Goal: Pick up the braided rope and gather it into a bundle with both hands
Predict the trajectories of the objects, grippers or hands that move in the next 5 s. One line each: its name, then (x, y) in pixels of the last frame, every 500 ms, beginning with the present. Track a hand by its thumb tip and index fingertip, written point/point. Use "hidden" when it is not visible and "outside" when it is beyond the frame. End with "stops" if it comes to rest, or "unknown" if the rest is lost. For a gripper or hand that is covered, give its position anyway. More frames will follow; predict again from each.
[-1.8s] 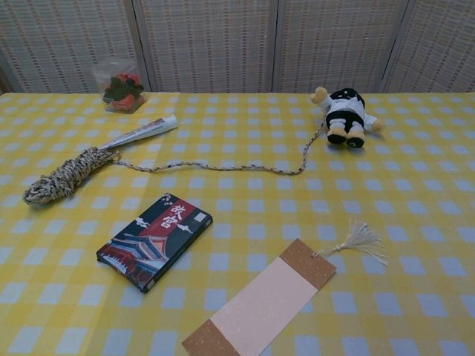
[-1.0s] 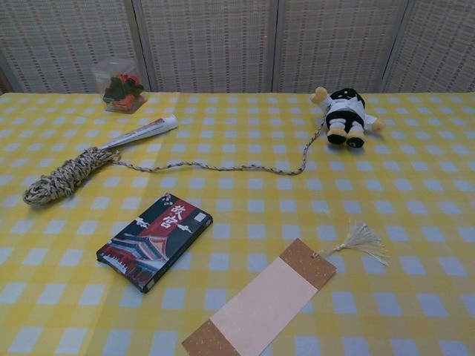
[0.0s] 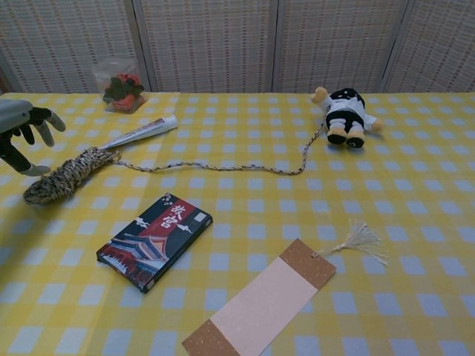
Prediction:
braided rope: (104, 168) (104, 168) (104, 168) (104, 168) (103, 167) (102, 164) (103, 148) (105, 109) (100, 67) (97, 67) (95, 77)
left robot hand: (49, 170)/(63, 129) (82, 169)/(70, 146) (83, 177)/(67, 160) (85, 181)/(65, 165) (84, 180)/(63, 166) (79, 177)/(61, 161) (81, 154)/(66, 136) (89, 108)/(75, 84) (86, 58)/(71, 25) (82, 60)/(67, 24) (77, 72)/(63, 37)
right robot hand: outside outside outside outside outside outside outside outside (419, 100)/(395, 85) (359, 123)/(341, 112) (319, 145)/(305, 136)

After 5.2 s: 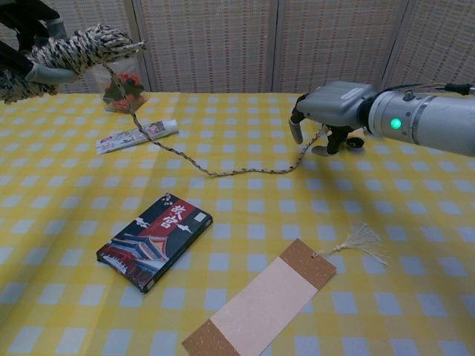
braided rope: (94, 80) (92, 87) (92, 92) (92, 96) (91, 98) (90, 95) (90, 76) (127, 70) (159, 70) (220, 39) (200, 15)
left robot hand: (76, 76)/(62, 40) (76, 85)/(61, 50) (75, 91)/(60, 56) (74, 95)/(60, 61) (73, 97)/(58, 64) (72, 93)/(56, 61) (74, 69)/(56, 37) (109, 67)/(91, 40) (163, 77)/(146, 51) (227, 44)/(208, 13) (225, 1)/(206, 0)
right robot hand: (312, 151)/(299, 142) (302, 164)/(291, 153) (295, 168)/(288, 157) (292, 171)/(287, 162) (290, 171)/(289, 165) (289, 167)/(292, 163) (283, 144)/(286, 139) (248, 62)/(252, 53) outside outside outside

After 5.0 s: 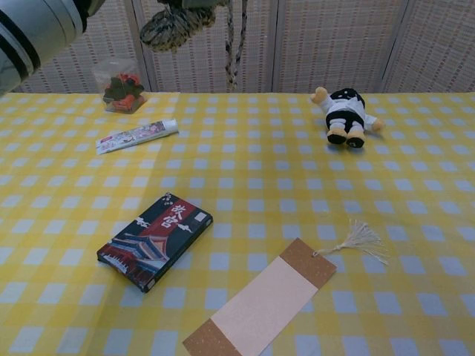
braided rope: (200, 15) (172, 14) (166, 27) (149, 34) (150, 48) (169, 61) (199, 44) (188, 20) (166, 12) (149, 15) (130, 20)
left robot hand: (225, 1)/(206, 0) outside outside outside (148, 33)/(129, 8) (175, 67)/(157, 36) (211, 53)/(191, 22) (225, 24)/(203, 0) outside outside outside
right robot hand: outside (269, 51)/(274, 44) (275, 107)/(281, 101) (262, 123)/(267, 116) (215, 59)/(222, 51) (180, 1)/(186, 0) outside outside (212, 16)/(219, 8) (219, 33)/(228, 24) (239, 48)/(248, 12)

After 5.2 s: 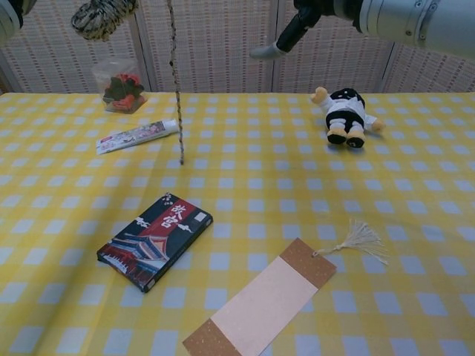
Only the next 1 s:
braided rope: (122, 22) (111, 24) (101, 26)
robot's right hand: (243, 17) (363, 19) outside

